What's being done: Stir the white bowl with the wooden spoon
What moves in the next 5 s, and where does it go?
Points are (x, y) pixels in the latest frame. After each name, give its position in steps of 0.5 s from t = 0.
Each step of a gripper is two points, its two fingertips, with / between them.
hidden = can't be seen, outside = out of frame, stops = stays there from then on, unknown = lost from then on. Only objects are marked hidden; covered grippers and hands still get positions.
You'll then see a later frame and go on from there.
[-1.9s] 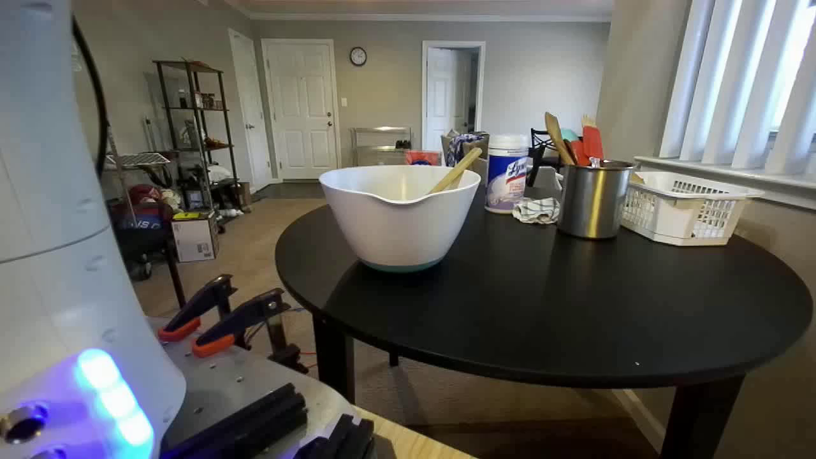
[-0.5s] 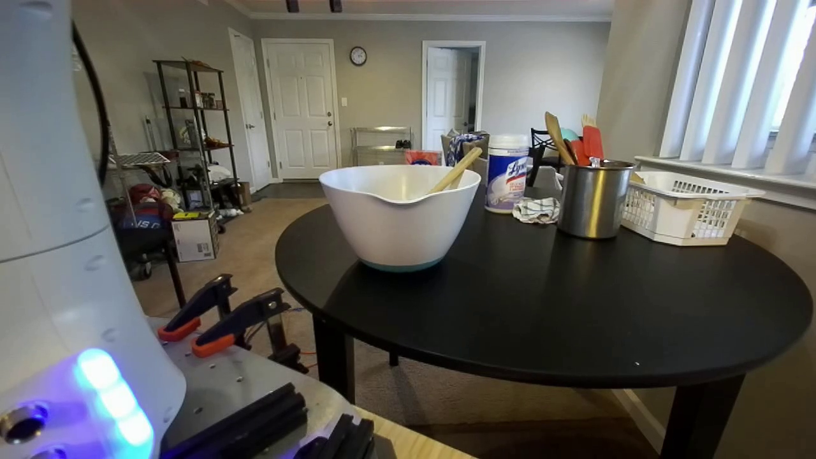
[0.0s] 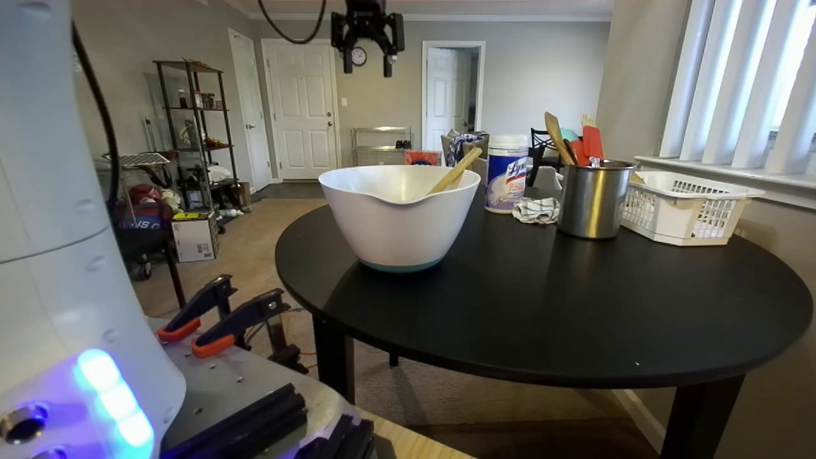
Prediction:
gripper: (386, 78)/(351, 75) (419, 94)/(388, 90) (418, 94)/(388, 90) (419, 97)/(389, 93) (425, 96)/(387, 92) (433, 108)/(391, 95) (433, 131)/(395, 106) (435, 131)/(398, 104) (442, 132)/(405, 106) (479, 134)/(440, 109) (467, 155)/(433, 127)

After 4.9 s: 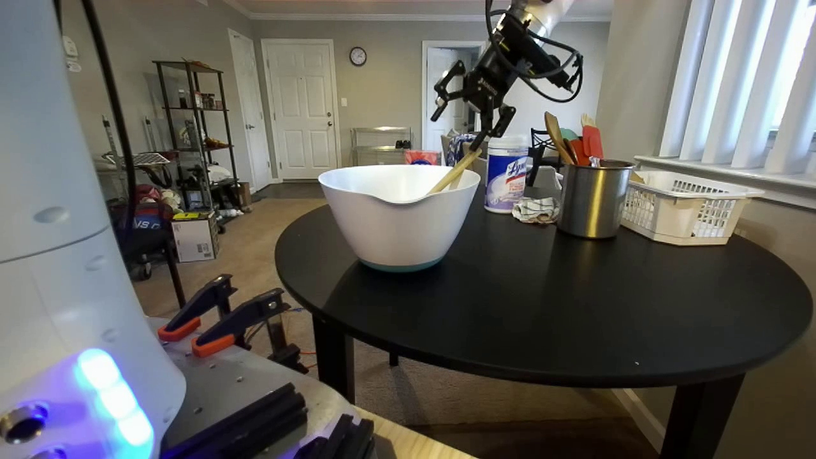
gripper: (470, 151)/(434, 124) (475, 162)/(443, 132) (494, 151)/(461, 121) (488, 156)/(456, 125) (476, 165)/(446, 134) (471, 181)/(442, 150) (478, 174)/(449, 144) (481, 170)/(452, 141) (472, 169)/(455, 152) (467, 163)/(462, 159) (467, 160)/(463, 156)

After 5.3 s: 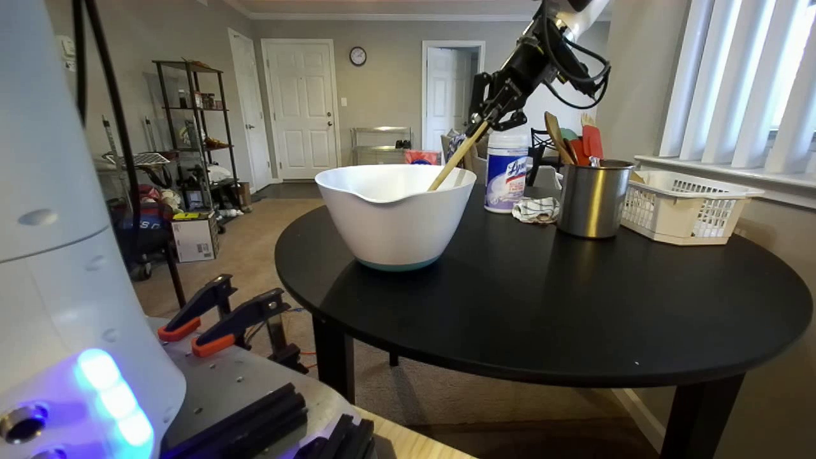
wooden spoon: (439, 181) (442, 143) (449, 146) (455, 150) (456, 148) (458, 146) (447, 136) (445, 158) (446, 168) (444, 167) (437, 167)
gripper: (473, 141)/(469, 137) (472, 87)/(468, 83) (470, 80)/(466, 79) (467, 82)/(463, 80) (470, 92)/(465, 90) (479, 96)/(474, 94) (457, 79)/(451, 78) (456, 104)/(451, 103) (453, 112)/(448, 112) (451, 113)/(446, 112) (439, 111)/(434, 111)

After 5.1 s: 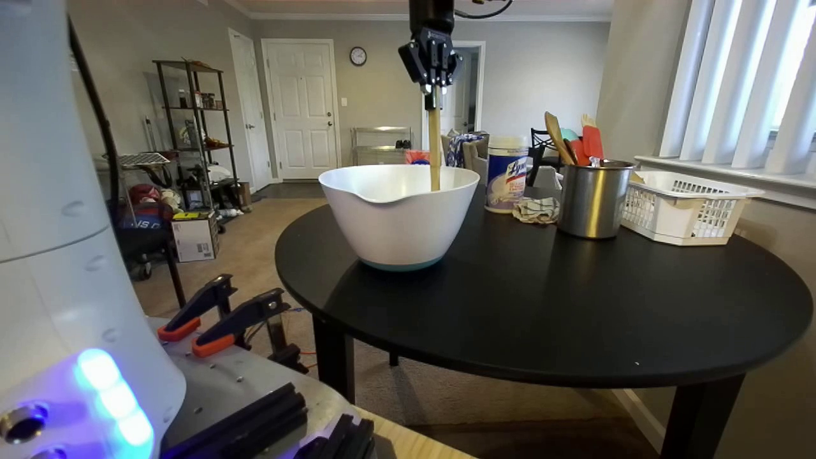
white mixing bowl: (400, 215) (400, 215) (399, 216) (392, 216) (388, 215) (390, 215) (391, 215) (390, 216) (388, 217) stops
wooden spoon: (435, 167) (411, 171) (388, 173) (379, 169) (395, 166) (401, 168) (387, 170) (368, 170) (358, 170) (360, 169) (371, 168)
gripper: (436, 111)/(432, 110) (419, 114)/(414, 113) (387, 113)/(382, 113) (373, 108)/(369, 108) (396, 112)/(392, 113) (397, 114)/(392, 114) (388, 116)/(384, 115) (364, 113)/(360, 111) (358, 114)/(354, 113) (363, 115)/(357, 114) (374, 113)/(369, 112)

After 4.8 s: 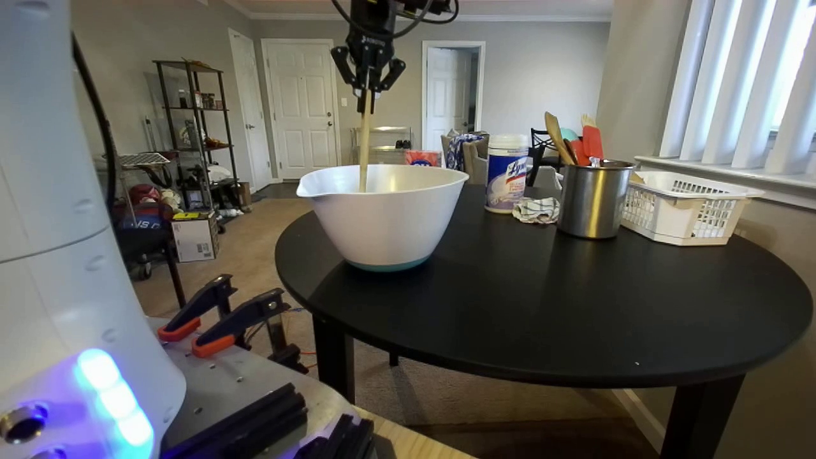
wooden spoon: (363, 168) (384, 167) (414, 164) (396, 166) (377, 167) (374, 167) (382, 166) (394, 166) (400, 165) stops
gripper: (367, 114)/(362, 113) (385, 111)/(380, 111) (408, 111)/(402, 112) (399, 116)/(393, 116) (376, 115)/(371, 115) (374, 114)/(368, 114) (383, 111)/(377, 111) (399, 111)/(393, 111) (411, 112)/(406, 112) (408, 114)/(402, 115) (399, 112)/(393, 113)

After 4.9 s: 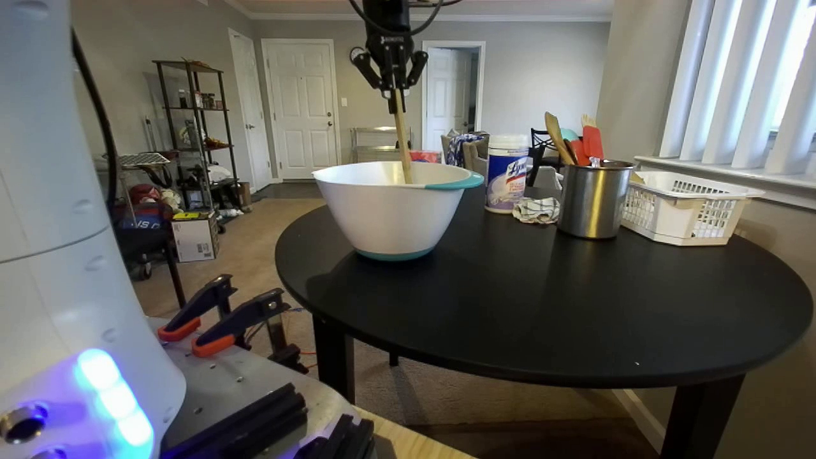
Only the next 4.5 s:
wooden spoon: (407, 164) (376, 164) (371, 163) (395, 160) (410, 161) (387, 160) (363, 159) (374, 156) (396, 156) (398, 158)
gripper: (400, 113)/(395, 113) (375, 114)/(370, 113) (372, 111)/(367, 111) (396, 107)/(391, 108) (407, 110)/(402, 111) (388, 110)/(383, 110) (367, 108)/(362, 107) (376, 104)/(370, 103) (401, 103)/(395, 104) (400, 109)/(394, 109)

